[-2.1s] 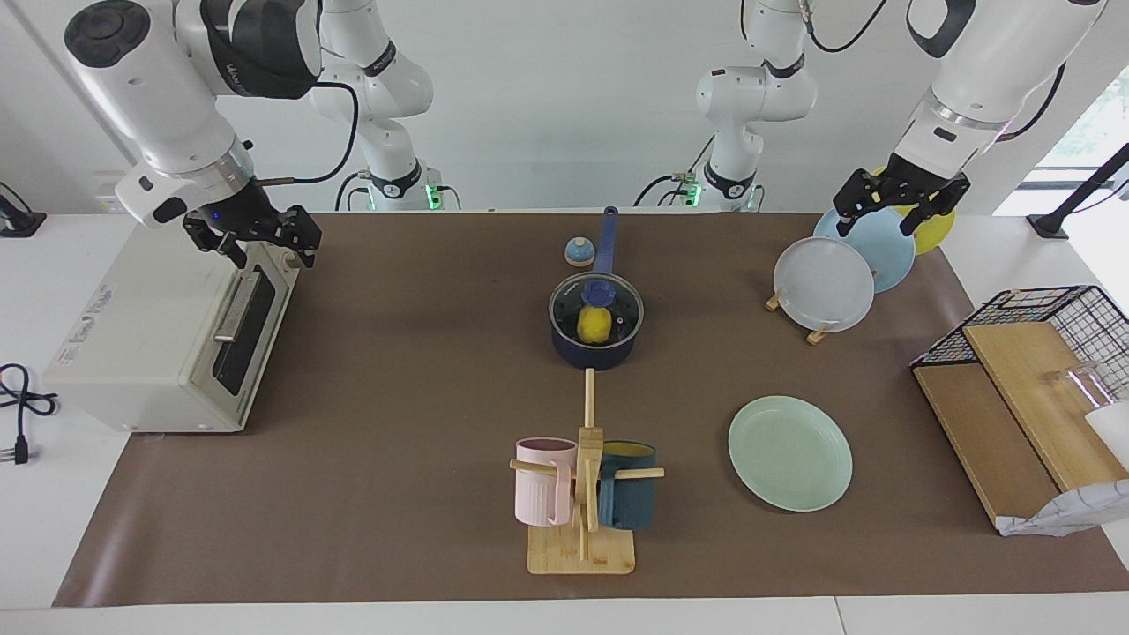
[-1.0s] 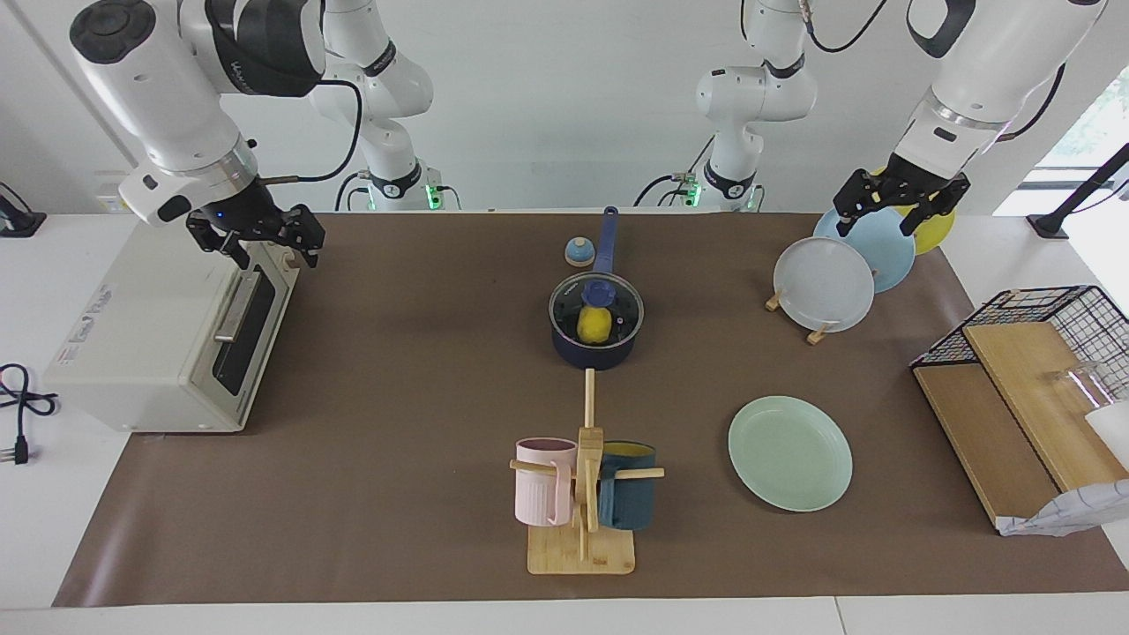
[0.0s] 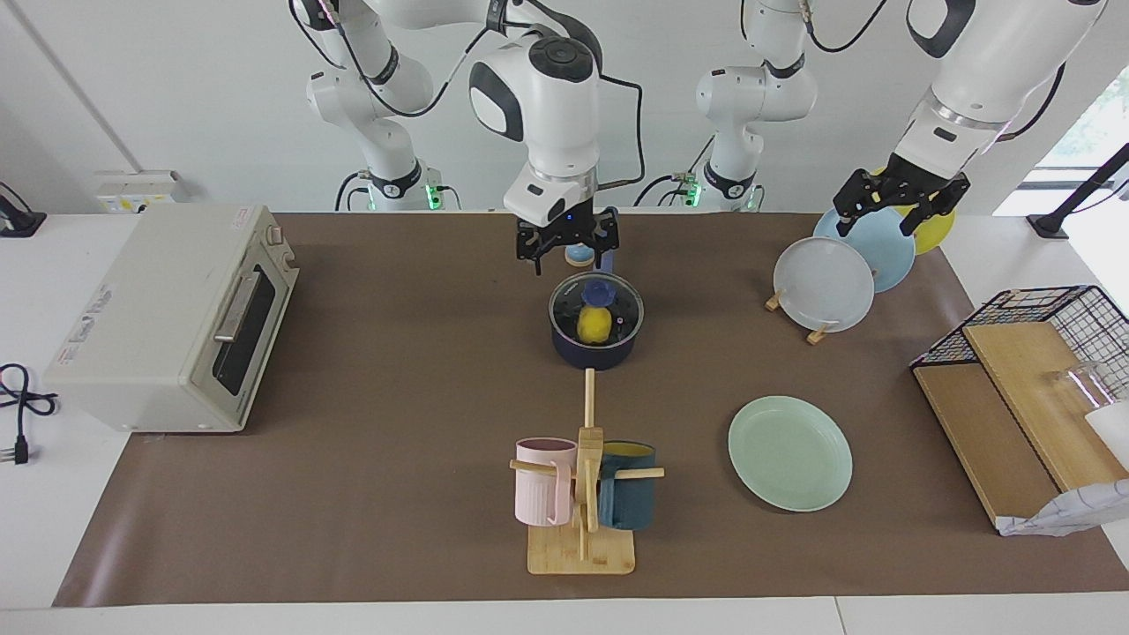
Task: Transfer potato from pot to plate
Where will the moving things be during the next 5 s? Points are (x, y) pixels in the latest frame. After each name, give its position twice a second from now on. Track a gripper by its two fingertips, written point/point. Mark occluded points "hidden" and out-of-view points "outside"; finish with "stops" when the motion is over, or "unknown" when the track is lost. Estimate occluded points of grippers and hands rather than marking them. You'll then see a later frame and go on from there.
glass lid with blue knob: (596, 309) (596, 309) (596, 309) (596, 309) (596, 309) (580, 315) (509, 334) (401, 353) (384, 355) stops
robot's left gripper: (846, 232)/(905, 231) (846, 232)/(905, 231) (846, 232)/(905, 231) (846, 232)/(905, 231) (846, 232)/(905, 231) (846, 232)/(905, 231) (846, 232)/(905, 231) (846, 232)/(905, 231) (803, 234)/(865, 236) (658, 250)/(713, 250) (585, 311)/(632, 311)
robot's right gripper: (528, 274)/(583, 269) (565, 289)/(616, 280) (578, 294)/(625, 285) (581, 300)/(622, 291) (583, 304)/(615, 297) (574, 304)/(608, 298) (477, 330)/(513, 323) (372, 345)/(408, 335) stops

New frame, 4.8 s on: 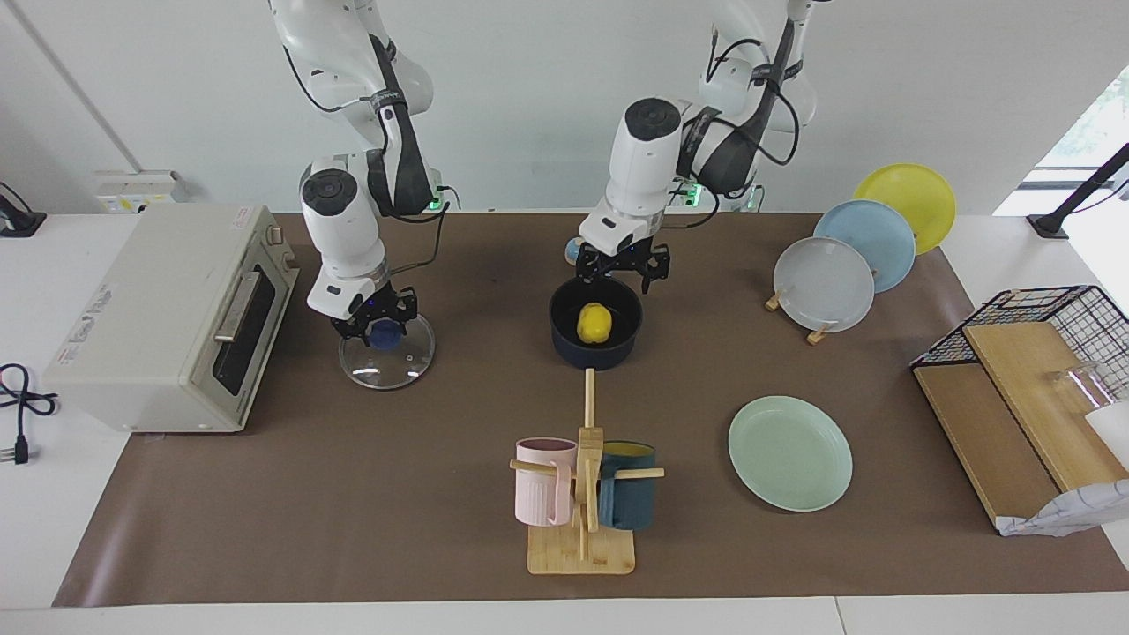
yellow potato: (595, 325) (595, 325) (595, 325) (595, 325) (600, 326) (611, 324) (684, 303) (763, 317) (820, 407) (802, 444) (794, 450)
robot's left gripper: (594, 288)/(643, 289) (577, 321)/(623, 321) (577, 329)/(622, 328) (577, 333)/(621, 332) (586, 337)/(613, 336) (588, 335)/(616, 334) (635, 300)/(666, 297) (769, 330)/(802, 328) (823, 446)/(854, 442) (798, 465)/(828, 462) (791, 466)/(824, 463)
robot's right gripper: (368, 343)/(401, 333) (359, 344)/(404, 330) (342, 327)/(396, 313) (302, 270)/(366, 260) (290, 267)/(355, 261) (291, 267)/(356, 261) (292, 265)/(357, 259) (291, 259)/(357, 254) (282, 250)/(347, 246) (273, 256)/(340, 253) (272, 256)/(338, 254)

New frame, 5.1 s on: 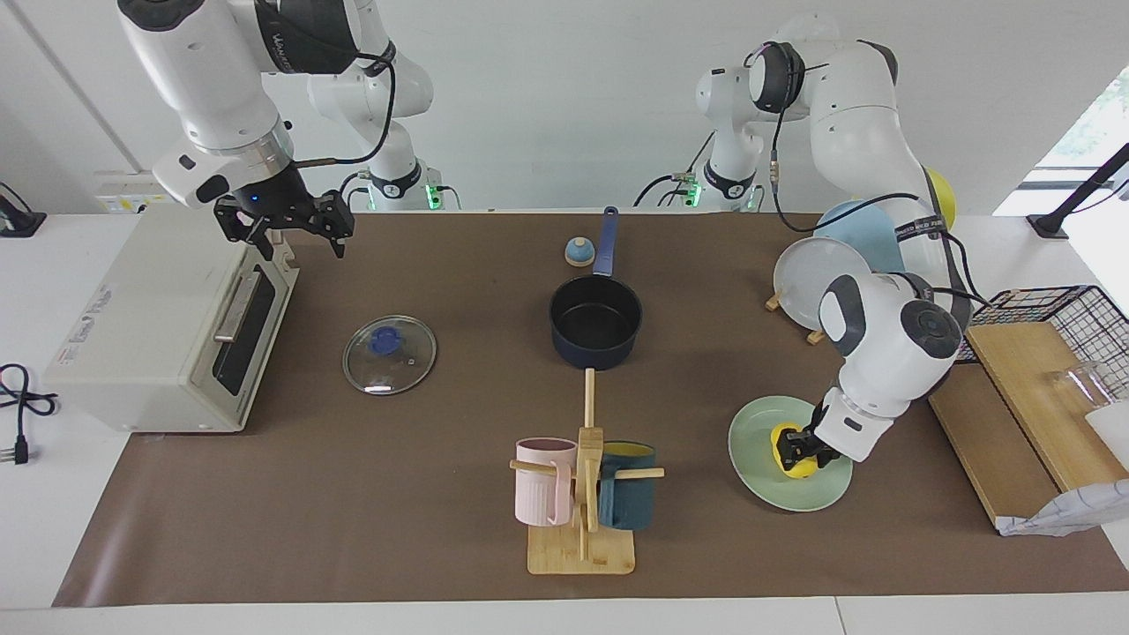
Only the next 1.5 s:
robot's left gripper: (790, 465)/(830, 462) (842, 404)/(898, 399) (877, 272)/(935, 267) (843, 228)/(898, 225)

